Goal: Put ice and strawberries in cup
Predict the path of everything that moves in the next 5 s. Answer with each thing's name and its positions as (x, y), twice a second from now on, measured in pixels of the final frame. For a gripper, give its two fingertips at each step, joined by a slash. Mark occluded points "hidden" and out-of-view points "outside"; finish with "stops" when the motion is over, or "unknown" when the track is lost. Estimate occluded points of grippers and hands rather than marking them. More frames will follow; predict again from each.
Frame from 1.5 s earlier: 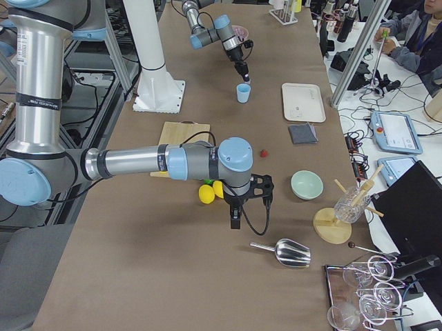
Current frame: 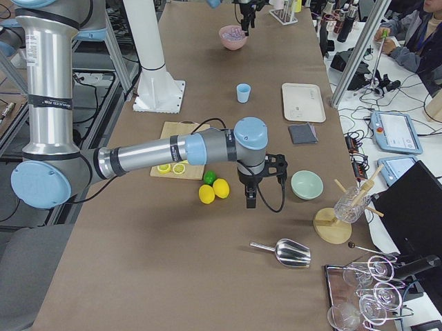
red strawberry: hidden hidden (263, 153) (263, 153) (263, 153) (263, 153) (264, 152) (265, 151) (270, 127) (261, 103) (249, 86)
robot's left gripper: (255, 28)/(249, 35) (257, 7)/(250, 12) (253, 9)/(247, 13) stops
robot's right gripper: (251, 180)/(252, 203) (262, 158)/(263, 177) (267, 142)/(267, 158) (264, 144)/(262, 159) (264, 146)/(262, 160) (265, 145)/(263, 158) (264, 148)/(263, 158) (266, 149)/(265, 154) (271, 124)/(271, 130) (258, 93)/(258, 98) (246, 83)/(245, 87)

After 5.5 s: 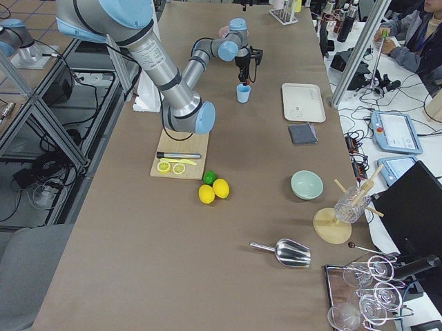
robot's right gripper: (245, 82)/(244, 86) (246, 79)/(244, 86) (255, 77)/(252, 88) (268, 95)/(267, 109) (268, 161)/(275, 180) (244, 204)/(248, 227) (234, 213)/(235, 237) (230, 217)/(230, 241) stops

